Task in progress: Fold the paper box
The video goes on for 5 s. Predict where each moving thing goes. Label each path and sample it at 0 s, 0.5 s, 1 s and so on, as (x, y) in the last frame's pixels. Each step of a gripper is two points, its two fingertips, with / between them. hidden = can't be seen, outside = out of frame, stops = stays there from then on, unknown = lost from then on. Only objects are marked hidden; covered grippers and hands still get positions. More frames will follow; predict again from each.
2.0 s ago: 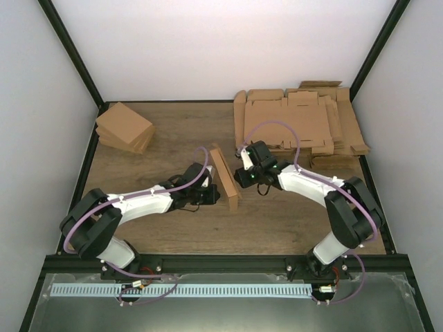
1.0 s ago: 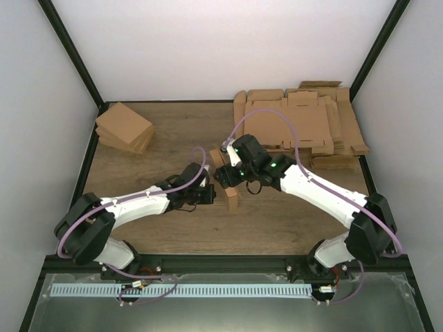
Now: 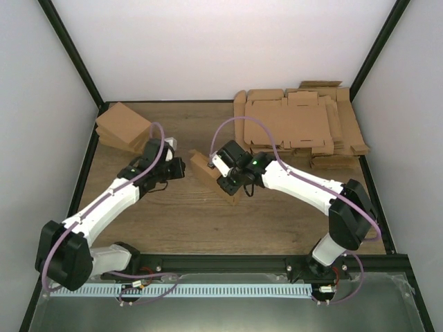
brown cardboard box: (215, 178) (202, 183) (199, 184) (199, 185) (208, 185) (212, 186) stops
robot's left gripper: (183, 165)/(184, 165) (167, 156)/(169, 155) (153, 159)/(165, 157) (152, 164)/(170, 165) (157, 160)/(178, 171) (172, 170)/(188, 183) (177, 173)/(189, 184) (174, 170)/(186, 180) (171, 167)/(182, 175) (174, 170)/(182, 175) (179, 169)/(183, 172)
robot's right gripper: (221, 185)/(226, 179) (209, 185)/(212, 173) (203, 192)/(209, 167) (202, 187)/(204, 174) (214, 188)/(215, 178) (225, 185)/(226, 172) (224, 188)/(225, 169) (216, 175)/(220, 154) (218, 167)/(235, 147) (217, 173)/(233, 161) (212, 177)/(228, 160)

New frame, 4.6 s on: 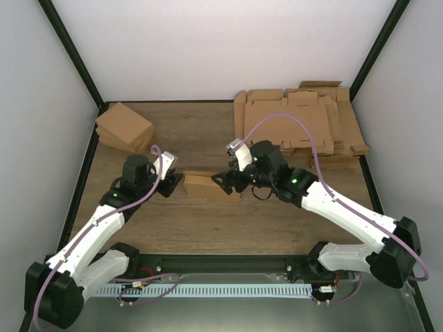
robot's left gripper: (175, 170)/(183, 175) (179, 169)/(183, 172) (183, 173)/(185, 175) stops
robot's right gripper: (213, 177)/(230, 164) (214, 177)/(228, 160) (215, 180)/(229, 163) (214, 180)/(229, 163) (213, 180)/(228, 163) (213, 180)/(228, 163) (213, 180)/(229, 163) (217, 178)/(236, 162) (235, 176)/(249, 169) (238, 184)/(253, 176) (240, 182)/(247, 178)

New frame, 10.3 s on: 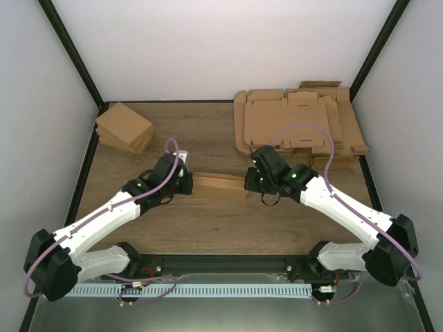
robot's right gripper: (248, 181)/(248, 181) (247, 181)/(247, 181) (247, 182)/(247, 182) (250, 187)/(250, 187) (248, 187)/(257, 188) (247, 179)/(257, 180) (246, 182)/(264, 178) (244, 175)/(257, 165) (243, 177)/(255, 167) (246, 182)/(256, 175) (251, 180)/(255, 178)

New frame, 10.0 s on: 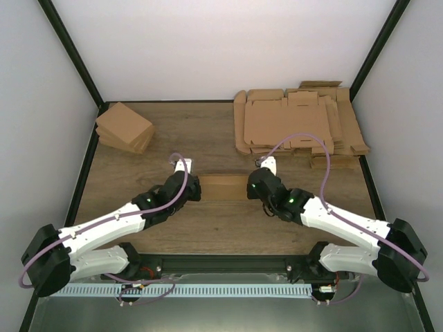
robot's left gripper: (197, 179)/(197, 179) (196, 181)/(197, 181) (188, 185)/(198, 185) (178, 176)/(198, 170) (189, 188)/(198, 176) (193, 190)/(198, 173) (195, 184)/(197, 174) stops
robot's right gripper: (254, 179)/(254, 179) (253, 179)/(254, 179) (252, 178)/(252, 178) (252, 178)/(252, 178) (251, 178)/(252, 178) (251, 178)/(252, 178) (251, 178)/(252, 178) (248, 178)/(253, 178) (247, 192)/(258, 190) (242, 194)/(264, 190) (245, 172)/(264, 181)

